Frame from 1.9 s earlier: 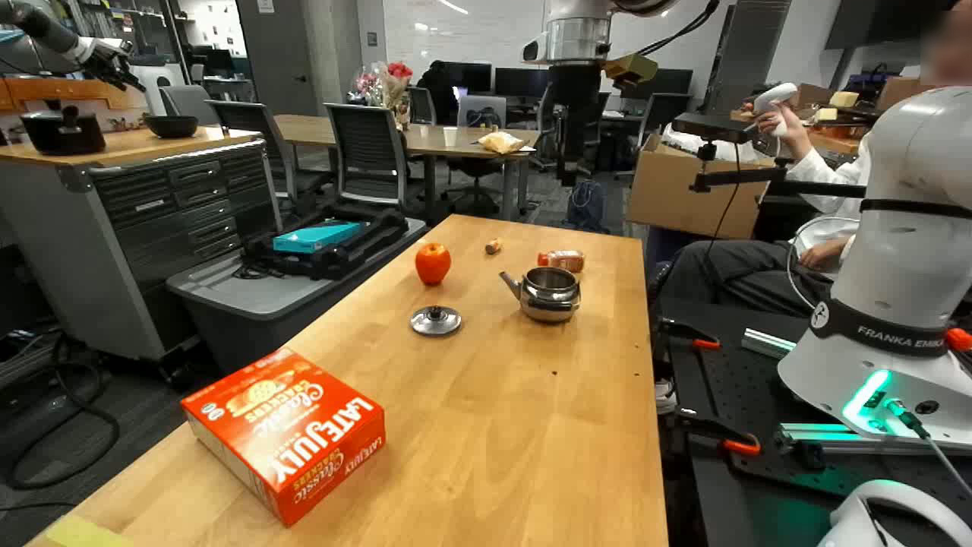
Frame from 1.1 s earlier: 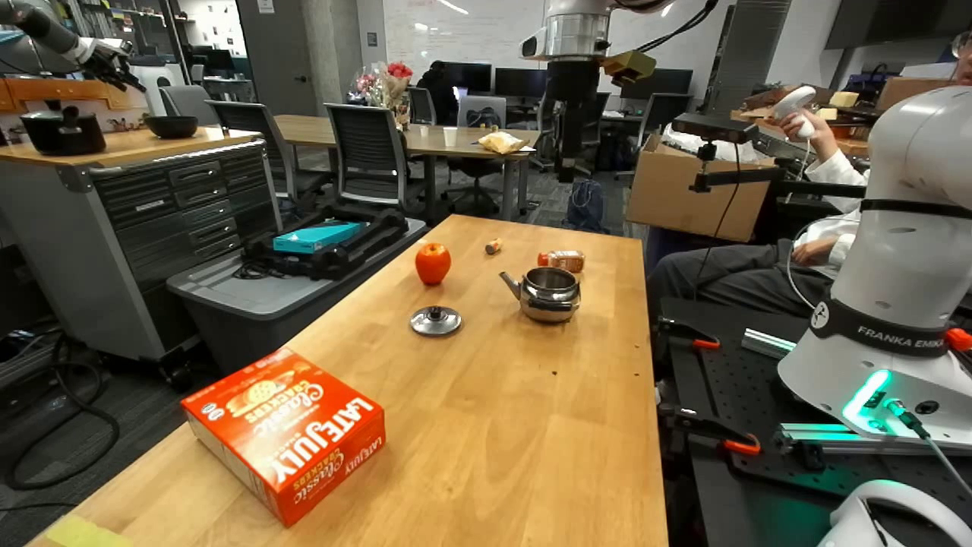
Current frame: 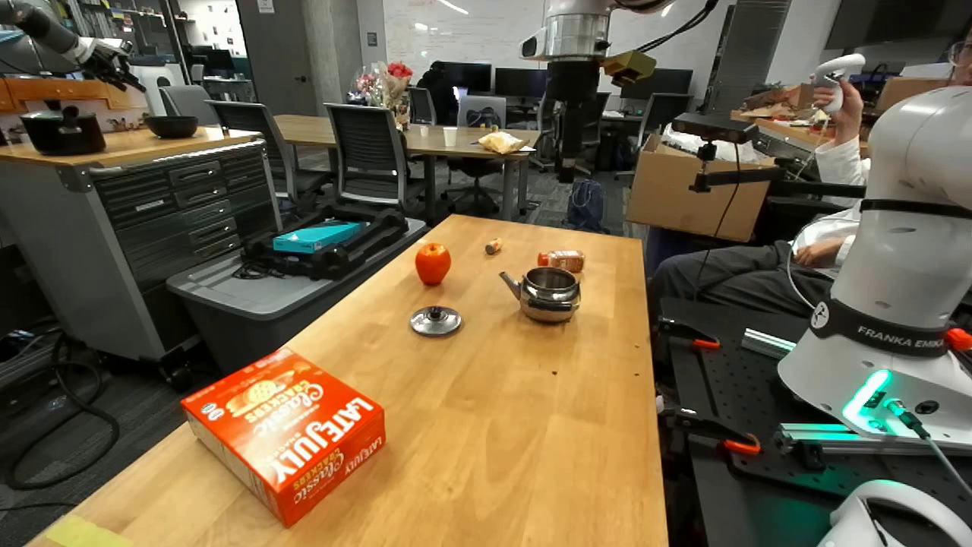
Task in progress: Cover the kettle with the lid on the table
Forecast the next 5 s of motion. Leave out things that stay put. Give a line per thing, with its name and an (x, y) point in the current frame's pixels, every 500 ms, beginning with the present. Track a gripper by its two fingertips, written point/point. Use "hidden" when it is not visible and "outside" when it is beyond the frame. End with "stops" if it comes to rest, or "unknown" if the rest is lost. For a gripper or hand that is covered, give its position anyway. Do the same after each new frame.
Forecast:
gripper: (560, 173)/(566, 183) (544, 169)/(550, 181) (511, 172)/(514, 187) (471, 181)/(470, 197) (449, 200)/(444, 217) (437, 220)/(428, 237) (436, 243)/(426, 262) (436, 260)/(426, 280) (438, 271)/(428, 292) (440, 279)/(431, 301) (442, 287)/(433, 310)

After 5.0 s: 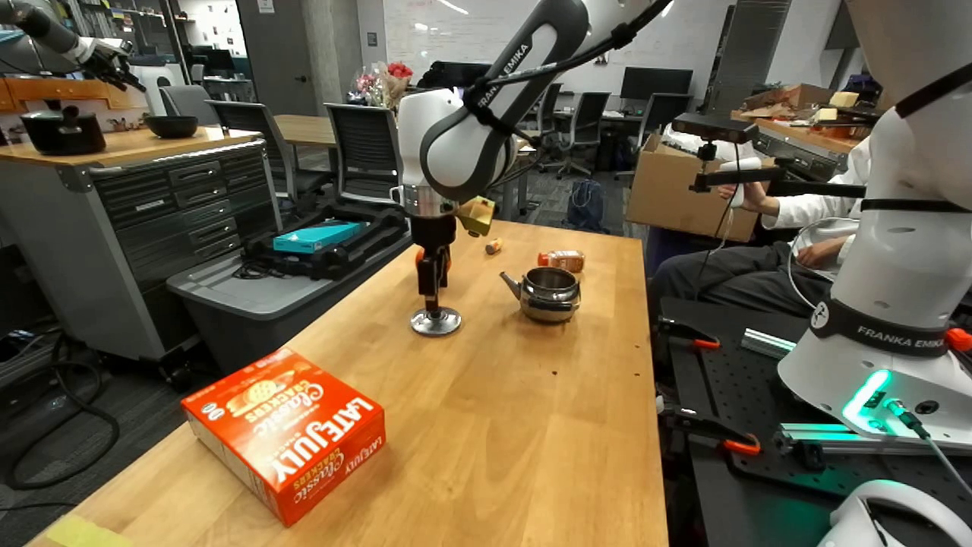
round metal kettle lid: (436, 321) (436, 320) (437, 318) (436, 316) (427, 297) (441, 272) (473, 256) (506, 254) (530, 261) (546, 256) (557, 254)
gripper: (442, 287)/(433, 310) (443, 295)/(437, 315) (442, 308)/(441, 316) (442, 308)/(440, 315) (432, 289)/(430, 296) (446, 263)/(445, 270) (478, 242)/(479, 248) (513, 244)/(515, 250) (534, 258)/(538, 263) (554, 248)/(558, 254) (558, 245)/(563, 250)

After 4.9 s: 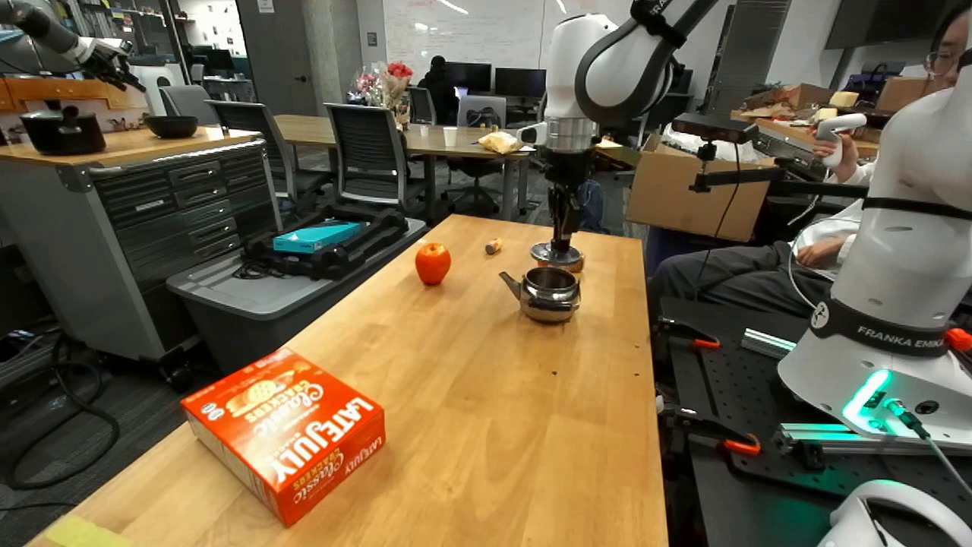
round metal kettle lid: (557, 252) (556, 260) (554, 268) stops
gripper: (558, 244)/(563, 250) (560, 251)/(565, 256) (559, 260)/(563, 266) (554, 267)/(559, 273) (552, 267)/(557, 272) (552, 265)/(557, 271) (555, 268)/(560, 274) (554, 264)/(564, 276) (544, 246)/(560, 265) (531, 224)/(542, 241) (522, 206)/(524, 222)

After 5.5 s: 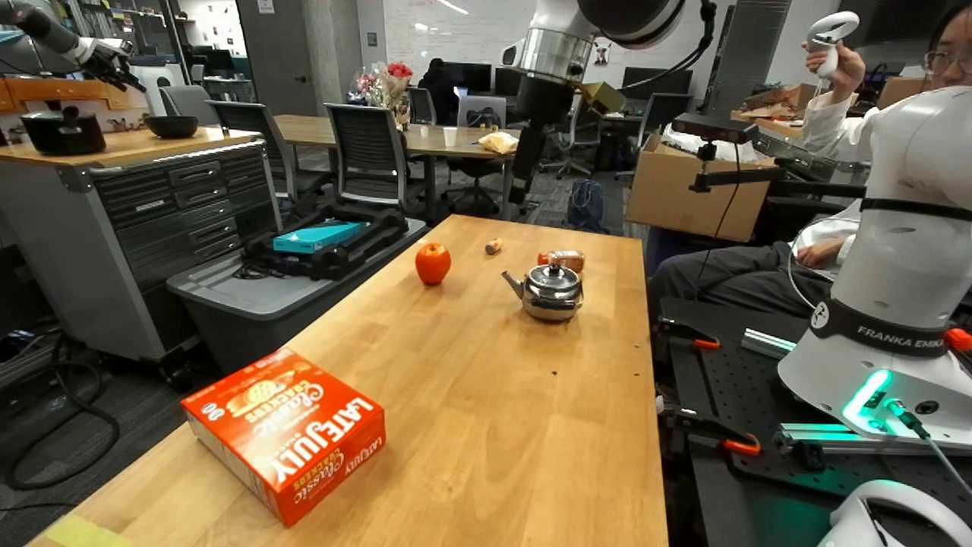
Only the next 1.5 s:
gripper: (522, 192)/(516, 203) (534, 170)/(525, 176) (558, 163)/(552, 171) (560, 166)/(555, 175)

